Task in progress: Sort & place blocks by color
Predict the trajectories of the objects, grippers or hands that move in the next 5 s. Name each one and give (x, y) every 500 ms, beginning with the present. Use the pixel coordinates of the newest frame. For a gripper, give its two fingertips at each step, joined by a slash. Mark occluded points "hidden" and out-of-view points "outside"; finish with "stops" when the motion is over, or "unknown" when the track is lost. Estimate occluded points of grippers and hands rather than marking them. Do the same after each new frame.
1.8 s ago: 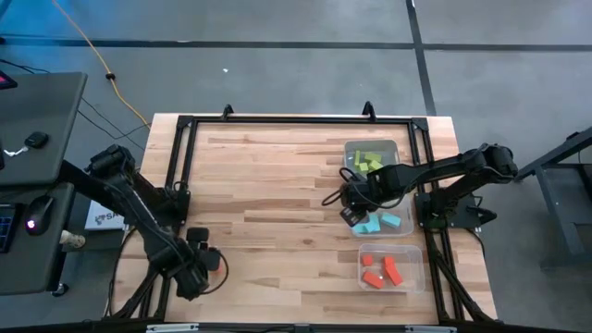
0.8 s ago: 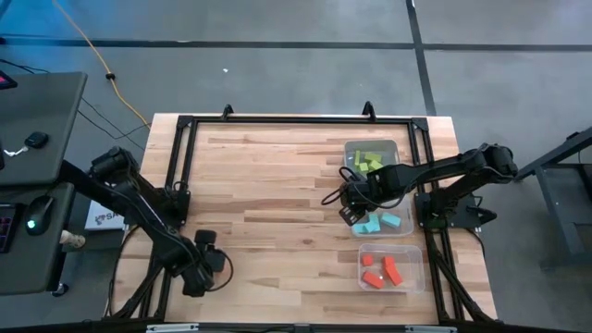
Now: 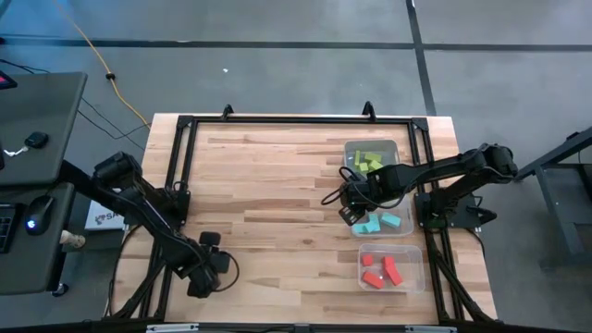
red rectangular block: hidden hidden hidden hidden hidden (265, 232) (281, 215) (287, 203) (285, 195) (291, 198) hidden
robot's left gripper: (216, 261)/(213, 273) (213, 264)/(212, 270) (215, 269)/(214, 271) (217, 269)/(217, 270) (231, 261)/(231, 262) (263, 235)/(263, 236) (285, 218)/(285, 219) (285, 199)/(285, 200) (282, 198)/(282, 198) (285, 203)/(285, 203) (288, 203)/(288, 203)
robot's right gripper: (353, 210)/(360, 204) (353, 210)/(360, 204) (353, 210)/(360, 204) (343, 218)/(350, 213) (312, 222)/(316, 219) (304, 214)/(310, 210) (297, 205)/(303, 204) (291, 199)/(294, 198) (295, 191)/(301, 191) (292, 196)/(299, 196) (290, 199)/(297, 199)

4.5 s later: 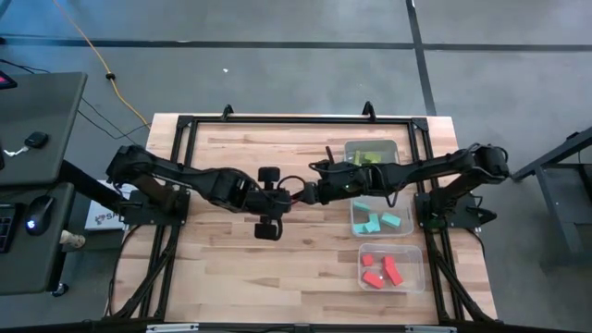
red rectangular block: (291, 198) hidden hidden hidden (307, 218) hidden hidden hidden hidden hidden hidden
robot's left gripper: (285, 203)/(285, 203) (288, 203)/(288, 203) (292, 201)/(292, 202) (293, 198)/(293, 201) (286, 200)/(286, 210) (277, 202)/(277, 212) (277, 202)/(277, 212) (277, 202)/(277, 212) (277, 202)/(277, 212) (278, 207)/(278, 217) (280, 211)/(279, 222)
robot's right gripper: (292, 196)/(299, 196) (290, 199)/(297, 199) (290, 200)/(296, 200) (291, 200)/(295, 200) (299, 212)/(303, 211) (326, 232)/(331, 230) (366, 247)/(372, 244) (393, 262)/(400, 260) (398, 267)/(405, 265) (397, 270)/(406, 266) (379, 267)/(387, 262)

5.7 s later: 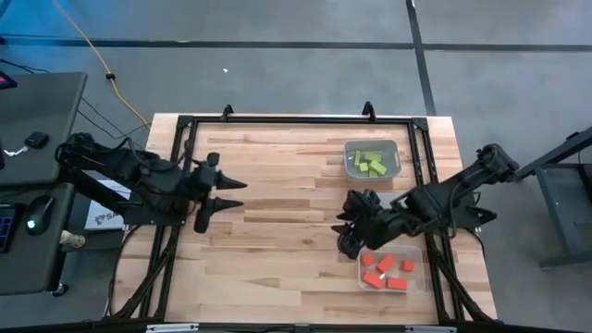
robot's left gripper: (246, 191)/(245, 202) (234, 191)/(232, 201) stops
robot's right gripper: (334, 228)/(339, 219) (328, 213)/(332, 204) (325, 205)/(330, 196) (345, 175)/(349, 166) (380, 163)/(382, 153) (384, 180)/(383, 171) (380, 195)/(378, 186) (374, 204)/(372, 196) stops

